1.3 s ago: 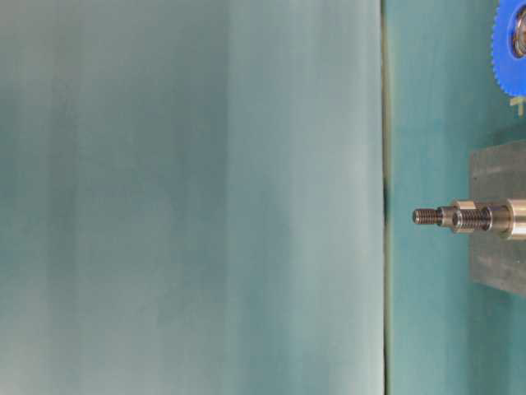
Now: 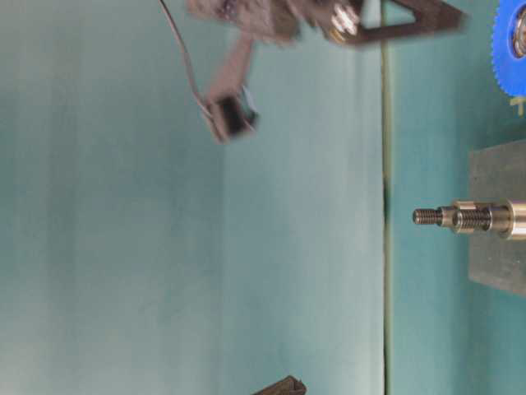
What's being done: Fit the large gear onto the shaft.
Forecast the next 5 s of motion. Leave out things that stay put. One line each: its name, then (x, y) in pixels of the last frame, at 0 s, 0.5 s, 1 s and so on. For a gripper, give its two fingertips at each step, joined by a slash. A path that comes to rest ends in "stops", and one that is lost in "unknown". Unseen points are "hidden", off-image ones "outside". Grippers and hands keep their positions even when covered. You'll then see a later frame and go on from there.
large blue gear: (523, 38) (523, 38) (523, 38) (517, 44) (416, 117) (388, 195) (417, 215) (417, 215) (434, 216) (438, 216) (438, 216)
robot's right gripper: (486, 33)/(464, 28) outside/(491, 41) outside/(508, 33) outside/(516, 37) (389, 137)/(381, 126) (386, 208)/(379, 191) (408, 224)/(398, 207) (408, 224)/(398, 207) (413, 230)/(398, 202) (416, 255)/(399, 227) (438, 256)/(418, 228)

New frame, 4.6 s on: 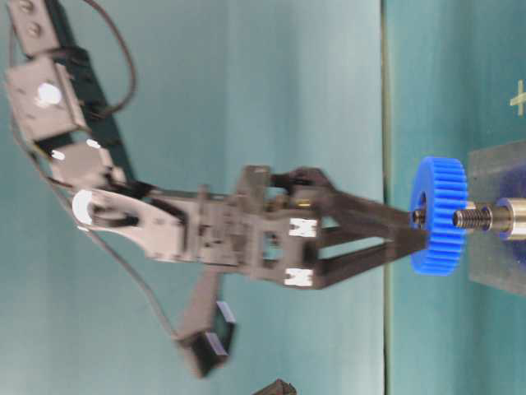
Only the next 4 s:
robot's right gripper: (429, 256)/(410, 227) (437, 253)/(417, 225) (434, 234)/(415, 208) (432, 219)/(413, 194) (426, 239)/(410, 211) (403, 242)/(390, 214) (389, 175)/(378, 158) (374, 152)/(362, 144) (362, 96)/(351, 100)

